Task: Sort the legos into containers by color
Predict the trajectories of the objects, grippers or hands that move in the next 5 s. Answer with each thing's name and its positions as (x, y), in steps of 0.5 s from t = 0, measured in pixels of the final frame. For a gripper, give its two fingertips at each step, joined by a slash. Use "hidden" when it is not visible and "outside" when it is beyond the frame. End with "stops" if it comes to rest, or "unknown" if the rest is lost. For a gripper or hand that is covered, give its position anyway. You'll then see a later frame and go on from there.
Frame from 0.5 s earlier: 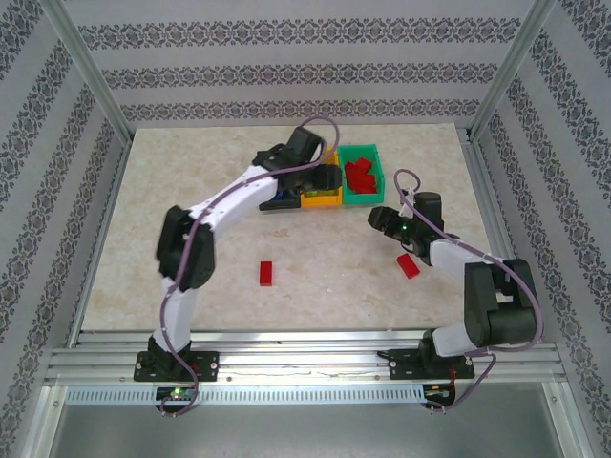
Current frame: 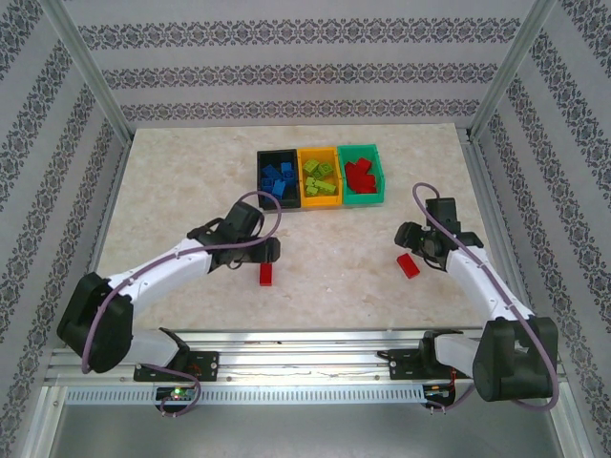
red lego brick: (408, 265) (401, 265) (394, 265) (387, 260) (367, 179) (360, 171) stops
red lego brick: (265, 273) (265, 273) (265, 273) (265, 273) (265, 273) (265, 273) (265, 273) (273, 266) (307, 232) (351, 224) (365, 231)
robot's left gripper: (252, 248)/(274, 249) (247, 249)/(270, 251) (249, 252)/(270, 254) (248, 252)/(270, 254) (254, 264)/(275, 264) (256, 268)/(277, 267) (259, 270)/(279, 270) (269, 266)/(277, 266) (295, 227)/(301, 227) (343, 158)/(354, 159) (322, 200)/(336, 203)
robot's right gripper: (402, 237)/(422, 246) (395, 261)/(416, 268) (383, 269)/(402, 272) (382, 265)/(390, 266) (366, 183)/(376, 185) (360, 177)/(376, 180) (360, 213)/(375, 215) (358, 224)/(372, 225) (365, 222)/(379, 226) (371, 218)/(384, 223) (365, 227)/(378, 232)

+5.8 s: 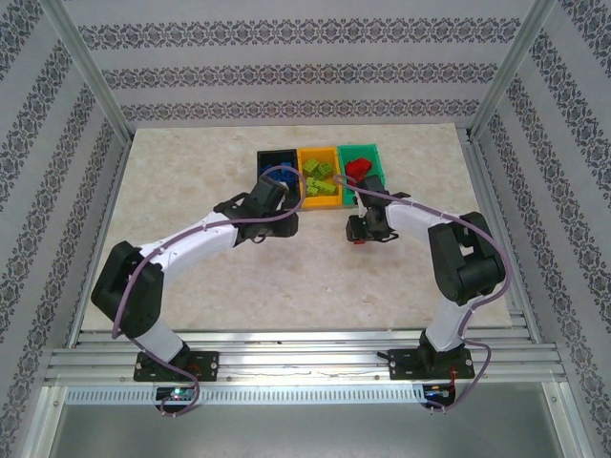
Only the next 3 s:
red lego brick: (359, 232) (360, 209) hidden hidden hidden (366, 177) (366, 177)
robot's left gripper: (277, 222)/(292, 223) (255, 229)/(270, 229) (239, 232)/(255, 231) (206, 235)/(225, 230) (166, 229)/(201, 220) (164, 231)/(198, 226) (173, 216)/(206, 213)
robot's right gripper: (353, 236)/(363, 235) (357, 212)/(363, 212) (359, 152)/(372, 154) (365, 173)/(380, 175) (401, 197)/(436, 202) (403, 211)/(437, 215) (401, 211)/(434, 214)

